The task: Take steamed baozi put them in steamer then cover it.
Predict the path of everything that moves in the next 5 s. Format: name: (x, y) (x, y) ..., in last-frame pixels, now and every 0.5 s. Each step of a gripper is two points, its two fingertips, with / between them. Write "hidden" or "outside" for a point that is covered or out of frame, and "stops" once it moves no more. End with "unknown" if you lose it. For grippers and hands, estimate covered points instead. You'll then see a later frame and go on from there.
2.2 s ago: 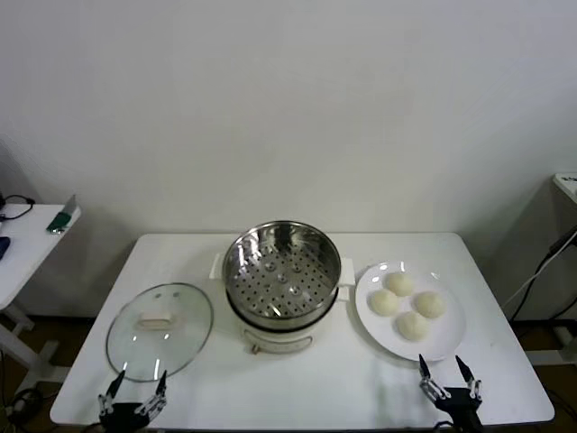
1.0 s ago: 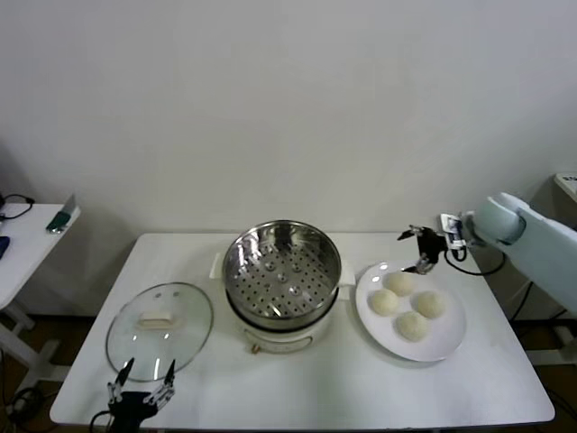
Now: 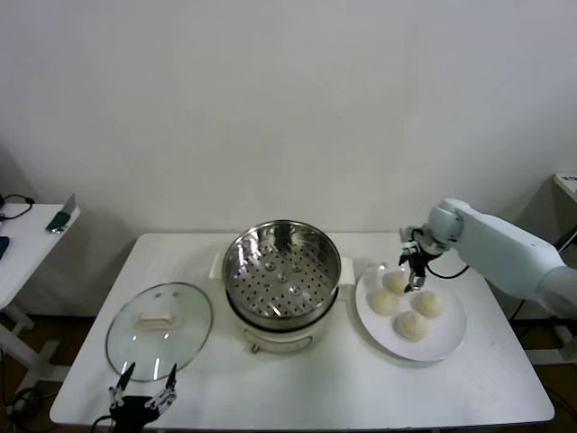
white baozi: (398, 282) (397, 282) (395, 259) (344, 219) (295, 219) (283, 242) (283, 252) stops
robot's left gripper: (137, 360)/(178, 361) (139, 361)/(180, 363) (142, 363)/(183, 364) (144, 358)/(185, 361) (140, 356)/(181, 359) (140, 357)/(181, 360) (142, 358)/(183, 361) (146, 357)/(187, 361) (149, 354)/(189, 358) (147, 354)/(187, 358) (147, 359)/(187, 363)
robot's right gripper: (405, 268)/(409, 295) (402, 273)/(405, 296) (398, 246)/(404, 269) (316, 190)/(339, 211) (274, 223)/(303, 230) (272, 245)/(299, 250) (272, 250)/(302, 257) (304, 207)/(331, 229) (386, 233)/(397, 264) (390, 272)/(396, 302) (386, 285)/(391, 314)

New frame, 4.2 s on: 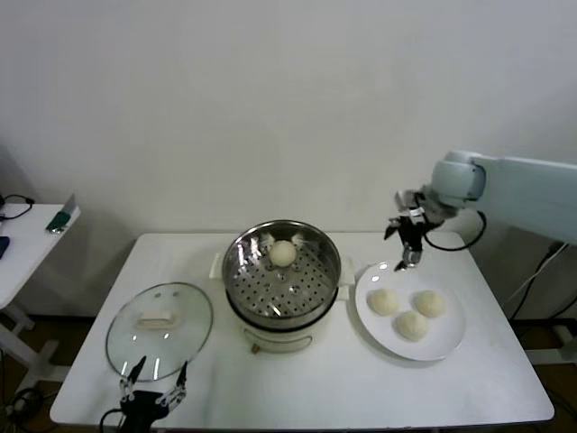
white baozi: (384, 302) (383, 302) (382, 301) (359, 284) (323, 256) (286, 227) (262, 257) (254, 273) stops
robot's right gripper: (393, 253)/(401, 284) (386, 279)/(391, 309) (387, 288)/(392, 316) (387, 286)/(391, 307) (363, 222)/(367, 244) (280, 228)/(284, 253) (263, 253)/(266, 277) (258, 258)/(260, 287) (282, 235)/(288, 268) (400, 249)/(411, 282) (423, 293)/(435, 327)

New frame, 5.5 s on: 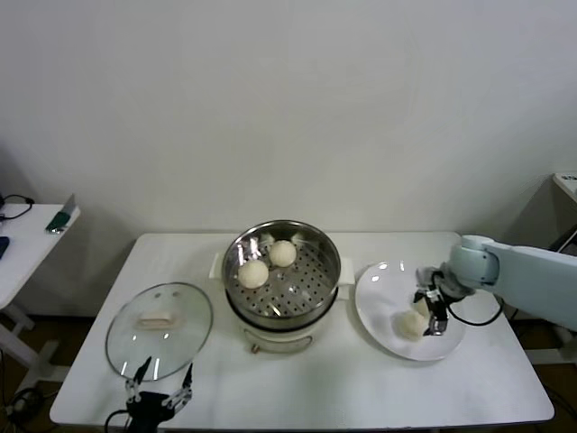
white baozi: (412, 326) (410, 323) (389, 300) (338, 248) (296, 272) (279, 296) stops
robot's right gripper: (419, 306)/(427, 339) (412, 313)/(417, 339) (408, 284)/(416, 308) (330, 222)/(350, 243) (275, 277)/(304, 285) (266, 298)/(295, 301) (270, 273)/(305, 284) (378, 231)/(399, 260) (431, 269)/(443, 300) (435, 288)/(443, 318) (431, 294)/(437, 316)

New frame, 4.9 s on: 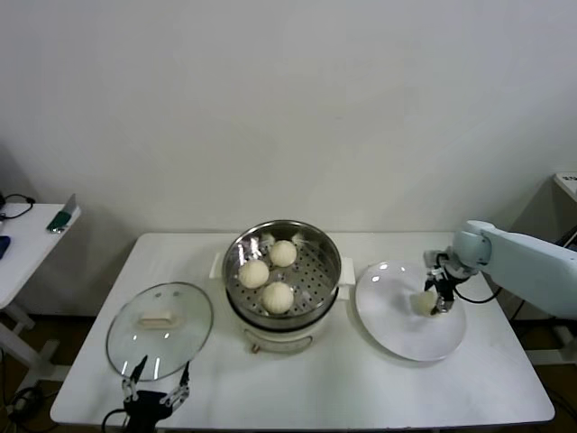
white baozi: (428, 303) (427, 300) (375, 269) (322, 237) (316, 256) (309, 275) stops
robot's left gripper: (150, 354)/(190, 359) (149, 352)/(190, 357) (151, 347)/(192, 353) (148, 346)/(189, 352) (146, 346)/(187, 351) (146, 345)/(187, 350) (137, 333)/(179, 336) (130, 307)/(173, 313) (125, 294)/(168, 303) (104, 293)/(135, 310) (132, 313)/(143, 333)
robot's right gripper: (431, 292)/(438, 316) (430, 291)/(436, 311) (401, 229)/(409, 250) (323, 229)/(329, 252) (311, 259)/(317, 280) (308, 260)/(316, 290) (305, 220)/(306, 252) (357, 175)/(335, 198) (415, 232)/(386, 245) (440, 307)/(408, 315) (450, 330)/(416, 336)

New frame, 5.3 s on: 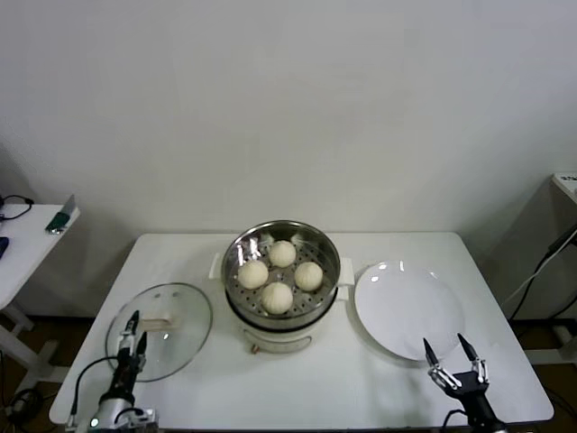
glass lid with white handle: (160, 331) (160, 331) (154, 328) (156, 307) (159, 281) (185, 265) (243, 264) (282, 264) stops
robot's left gripper: (139, 310)/(148, 330) (144, 297)/(151, 314) (146, 301)/(148, 306) (136, 290)/(137, 292) (118, 244)/(120, 247) (163, 232)/(165, 234) (225, 230)/(227, 232) (271, 231)/(272, 233) (274, 235)/(274, 238) stops
robot's right gripper: (455, 337)/(420, 342) (455, 346)/(420, 350) (452, 348)/(417, 352) (455, 349)/(419, 352) (455, 344)/(418, 346) (453, 337)/(416, 341) stops

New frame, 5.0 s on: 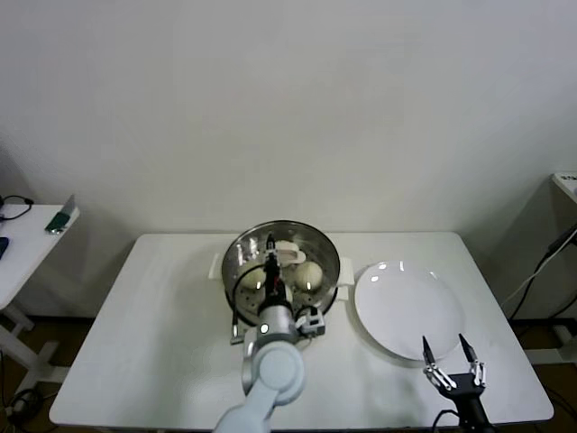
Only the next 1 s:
robot's left gripper: (271, 234)/(272, 241) (263, 229)/(271, 252) (239, 225)/(267, 250)

